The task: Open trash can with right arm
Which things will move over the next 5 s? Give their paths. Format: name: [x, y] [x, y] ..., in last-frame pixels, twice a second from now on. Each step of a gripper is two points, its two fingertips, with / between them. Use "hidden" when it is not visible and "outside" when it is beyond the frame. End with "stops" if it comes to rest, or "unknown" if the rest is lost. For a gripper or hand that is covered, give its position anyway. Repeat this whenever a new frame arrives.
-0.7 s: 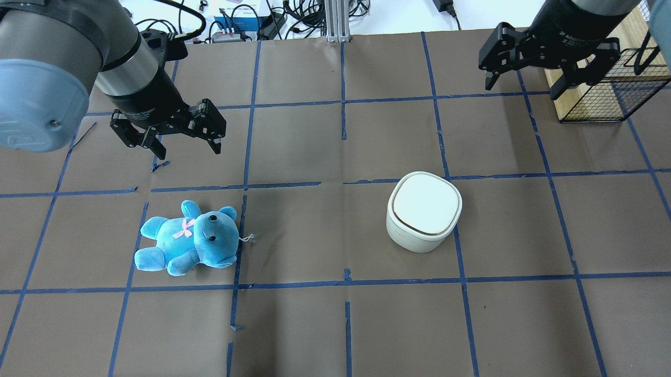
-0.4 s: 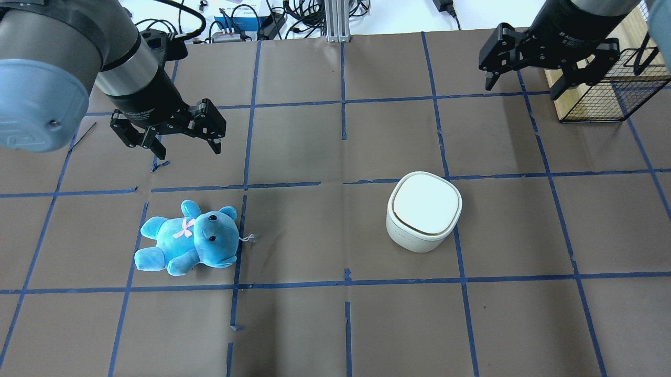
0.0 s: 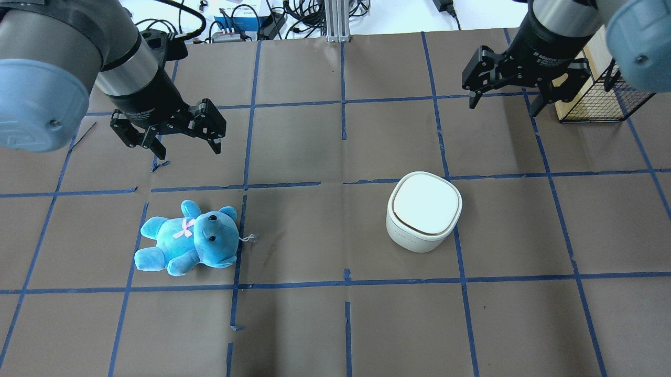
robot's right gripper: [474, 104]/[530, 112] [437, 128]/[486, 132] [422, 130]/[461, 136] [404, 169]/[414, 171] [398, 192]/[403, 193] [409, 192]/[414, 192] [409, 194]/[414, 194] [412, 190]/[418, 191] [427, 154]/[459, 158] [447, 147]/[505, 150] [477, 140]/[536, 145]

